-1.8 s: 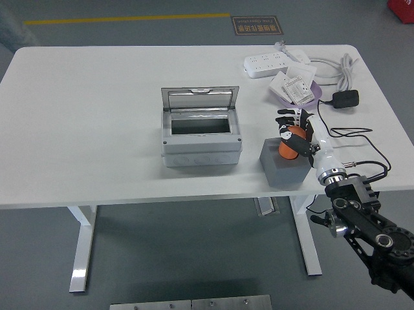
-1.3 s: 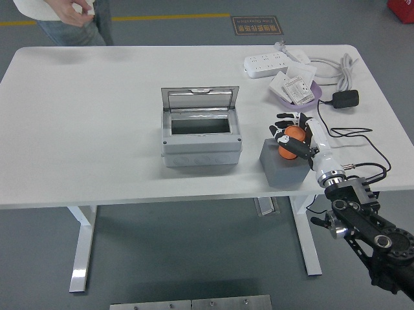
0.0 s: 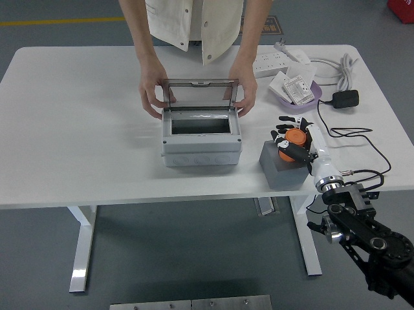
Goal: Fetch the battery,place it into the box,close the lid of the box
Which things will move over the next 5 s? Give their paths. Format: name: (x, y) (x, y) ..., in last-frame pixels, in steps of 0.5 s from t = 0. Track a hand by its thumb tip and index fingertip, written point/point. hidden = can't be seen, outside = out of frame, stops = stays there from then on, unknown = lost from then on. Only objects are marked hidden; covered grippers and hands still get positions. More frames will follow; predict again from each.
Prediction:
orange cylindrical battery: (291, 145) (290, 147) (290, 147) (291, 146) (292, 142) (289, 127) (258, 115) (217, 115) (206, 112) (207, 109) (203, 112)
black and white robot hand: (272, 132)/(279, 118) (274, 133)/(276, 122) (276, 132)/(275, 128) (277, 131)/(275, 129) (277, 125)/(275, 122) (270, 111)/(268, 107) (235, 107)/(233, 102) (196, 114)/(195, 108) (188, 112)/(186, 107) (189, 108)/(187, 104) (184, 111)/(182, 107)

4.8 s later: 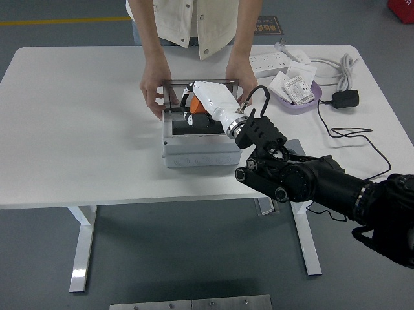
orange cylindrical battery: (202, 110) (204, 115) (205, 115) (203, 121) (191, 132) stops
transparent hinged box lid: (201, 94) (201, 94) (201, 94) (201, 94) (201, 94) (201, 95) (201, 95) (200, 95) (199, 99) (200, 106) (201, 116)
black and white robot hand: (184, 108)/(182, 105) (185, 114)/(183, 109) (185, 111)/(182, 103) (179, 114)/(179, 98) (170, 106)/(172, 86) (175, 87)/(177, 64) (191, 80)/(200, 63) (184, 94)/(193, 76) (179, 102)/(186, 81) (180, 120)/(186, 96) (189, 128)/(192, 105)
human hand on the left: (177, 103)/(165, 108) (178, 103)/(165, 108) (178, 103)/(165, 108) (178, 103)/(165, 108) (178, 103)/(164, 109) (177, 103)/(162, 116) (177, 103)/(162, 118) (177, 103)/(162, 118) (176, 103)/(162, 118) (176, 103)/(162, 118) (174, 98)/(161, 114)
human hand on the right: (221, 101)/(236, 105) (221, 101)/(236, 106) (221, 101)/(236, 106) (221, 101)/(236, 106) (221, 101)/(236, 107) (221, 101)/(238, 113) (221, 101)/(239, 116) (221, 101)/(239, 116) (222, 101)/(239, 116) (225, 100)/(241, 113) (227, 97)/(245, 107)

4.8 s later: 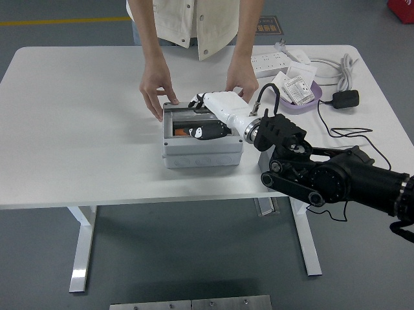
transparent hinged box lid: (201, 113) (202, 121) stops
black and white robot hand: (184, 130)/(189, 106) (195, 126)/(196, 104) (211, 117)/(213, 94) (261, 84)/(263, 72) (301, 97)/(302, 80) (304, 91)/(305, 82) (301, 89)/(312, 70) (306, 91)/(325, 61) (306, 90)/(321, 62) (303, 89)/(318, 61) (303, 84)/(321, 58)
human hand on the left: (177, 103)/(162, 118) (170, 90)/(161, 107) (75, 26)/(76, 38) outside outside outside outside outside outside outside outside
human hand on the right: (226, 98)/(242, 109) (229, 94)/(249, 104) (124, 50)/(135, 58) outside outside outside outside outside outside outside outside

